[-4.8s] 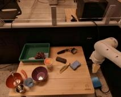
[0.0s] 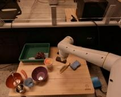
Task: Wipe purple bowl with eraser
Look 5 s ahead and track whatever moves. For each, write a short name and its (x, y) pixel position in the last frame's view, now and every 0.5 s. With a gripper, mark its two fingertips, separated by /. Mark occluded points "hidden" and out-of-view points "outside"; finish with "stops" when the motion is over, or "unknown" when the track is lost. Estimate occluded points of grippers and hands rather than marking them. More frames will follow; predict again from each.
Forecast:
robot's right gripper: (62, 61)/(60, 58) (57, 60)/(57, 60) (55, 62)/(54, 60) (61, 63)/(59, 54) (64, 64)/(66, 54) (62, 62)/(66, 53) (61, 62)/(66, 54) (60, 65)/(64, 56) (60, 64)/(64, 56) (61, 61)/(63, 58) (61, 60)/(61, 58)

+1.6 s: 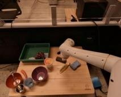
dark rectangular eraser: (61, 60) (61, 60) (61, 60) (61, 60) (61, 60) (61, 60) (61, 60) (61, 58) stops
robot's right gripper: (63, 63)/(62, 53) (63, 63)/(66, 53) (62, 62)/(66, 53) (61, 63)/(65, 54) (60, 65)/(64, 56) (60, 64)/(63, 57) (61, 61)/(62, 59) (60, 60)/(61, 57) (61, 62)/(63, 54) (62, 59)/(63, 50) (62, 60)/(63, 51)

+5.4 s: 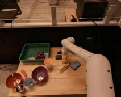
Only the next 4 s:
dark rectangular eraser: (61, 57) (61, 57) (61, 57) (61, 57) (61, 57) (61, 57) (61, 57) (62, 56) (65, 56)
robot's right gripper: (62, 61)/(62, 52) (62, 61)/(62, 52) (62, 61)/(62, 52) (62, 61)/(62, 52) (62, 61)/(62, 53) (61, 61)/(61, 54) (61, 58)/(61, 56) (62, 57)/(62, 57) (69, 55)/(69, 54)

